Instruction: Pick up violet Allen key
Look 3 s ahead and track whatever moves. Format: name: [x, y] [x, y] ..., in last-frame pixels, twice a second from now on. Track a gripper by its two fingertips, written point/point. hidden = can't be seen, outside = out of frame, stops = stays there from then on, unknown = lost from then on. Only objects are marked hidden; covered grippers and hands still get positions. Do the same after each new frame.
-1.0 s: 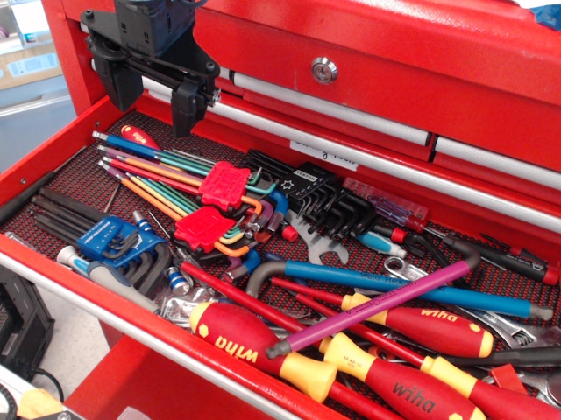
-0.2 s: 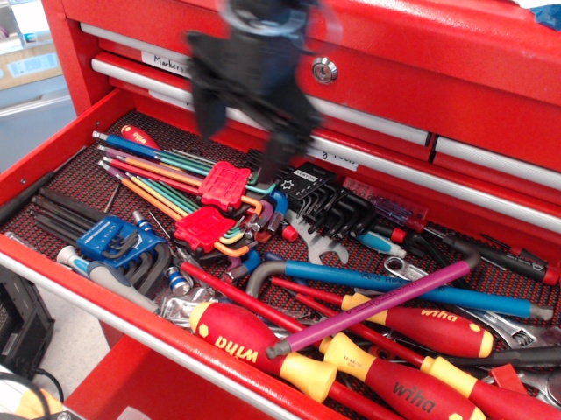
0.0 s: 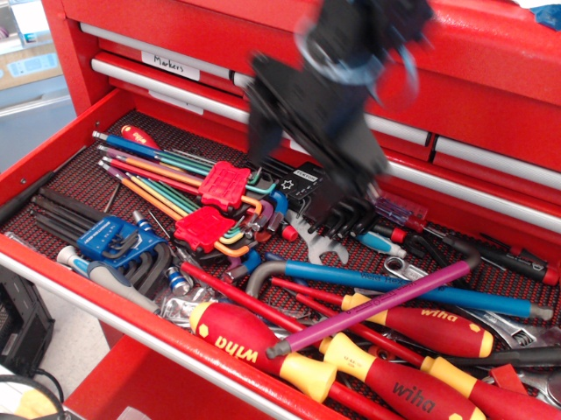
violet Allen key: [380, 302] [380, 302] [380, 302] [373, 298] [364, 292] [314, 226] [289, 183]
black robot gripper: [255, 166]/[311, 220] [305, 236]/[356, 288] [317, 280]/[365, 331] [322, 299]/[353, 335] [327, 309]/[345, 334] [282, 230]/[295, 254] [258, 186]/[268, 210]

